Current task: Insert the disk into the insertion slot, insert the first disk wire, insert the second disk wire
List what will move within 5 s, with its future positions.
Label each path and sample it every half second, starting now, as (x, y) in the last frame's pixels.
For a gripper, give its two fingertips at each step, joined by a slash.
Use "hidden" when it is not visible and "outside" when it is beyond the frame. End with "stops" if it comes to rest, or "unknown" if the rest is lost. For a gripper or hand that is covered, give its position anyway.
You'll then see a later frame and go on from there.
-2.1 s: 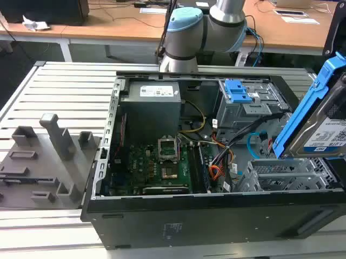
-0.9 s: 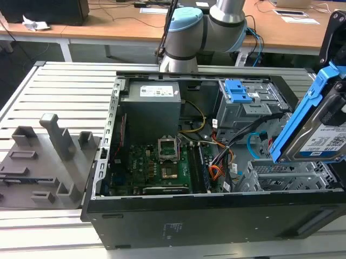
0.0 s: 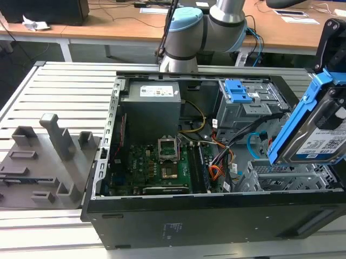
hard disk in blue caddy: (322, 124) (319, 126) (316, 127) (314, 129) (313, 130) (312, 132) (309, 134) (306, 136) (302, 138) (300, 140) (297, 143)
gripper: (314, 109)/(324, 123) (308, 112)/(318, 126) (307, 114)/(316, 128) (305, 116)/(315, 129) (305, 117)/(314, 131) (303, 119)/(312, 133) (301, 122)/(310, 135) (299, 125)/(307, 139) (293, 124)/(302, 137) (290, 127)/(297, 140) (287, 132)/(294, 145)

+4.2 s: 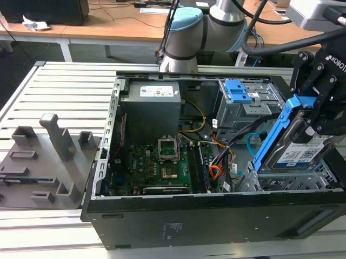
hard disk in blue caddy: (301, 139) (298, 142) (296, 144) (293, 147) (284, 162) (275, 176) (273, 179) stops
gripper: (291, 125)/(299, 138) (288, 130)/(295, 143) (286, 134)/(293, 146) (285, 135)/(292, 148) (285, 134)/(292, 148) (284, 131)/(294, 151) (285, 134)/(292, 148) (288, 141)/(288, 141) (288, 141)/(288, 141) (294, 141)/(294, 141) (295, 143)/(295, 143)

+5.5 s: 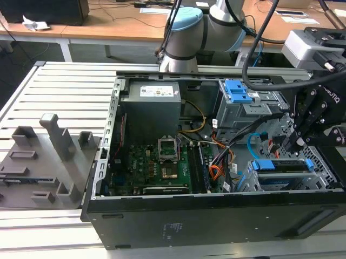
gripper: (292, 147)/(292, 148) (288, 152)/(289, 153) (287, 155)/(287, 155) (287, 155)/(287, 155) (287, 155)/(287, 155) (285, 152)/(289, 159) (280, 142)/(284, 152) (276, 136)/(280, 144) stops

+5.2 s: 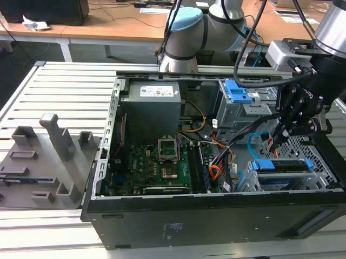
multicoloured power cable with black plug: (275, 146) (275, 147) (276, 148) (280, 152) (282, 154) stops
gripper: (278, 136)/(280, 140) (278, 137)/(279, 139) (280, 141)/(282, 143) (288, 152)/(290, 154) (292, 153)/(293, 156) (293, 154)/(295, 157) (294, 155)/(295, 158) (294, 155)/(296, 158) stops

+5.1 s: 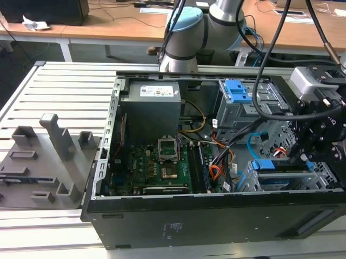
gripper: (294, 155)/(297, 161) (299, 142)/(303, 148) (307, 131)/(307, 132) (306, 131)/(306, 131) (289, 132)/(289, 132) (288, 132)/(288, 132) (286, 128)/(290, 135) (276, 125)/(280, 133) (263, 123)/(268, 132) (260, 128)/(265, 136) (258, 132)/(264, 140)

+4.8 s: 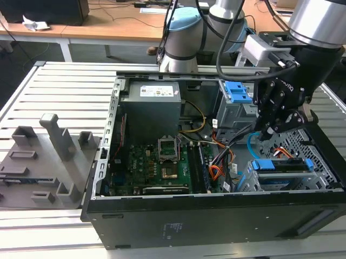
blue SATA data cable: (255, 143) (255, 143) (256, 144) (256, 145) (259, 147) (263, 149) (266, 149) (268, 149) stops
gripper: (259, 130)/(264, 138) (259, 134)/(264, 141) (259, 135)/(264, 141) (262, 139)/(263, 141) (269, 153)/(271, 156) (275, 155)/(277, 158) (276, 156)/(278, 159) (280, 156)/(282, 158) stops

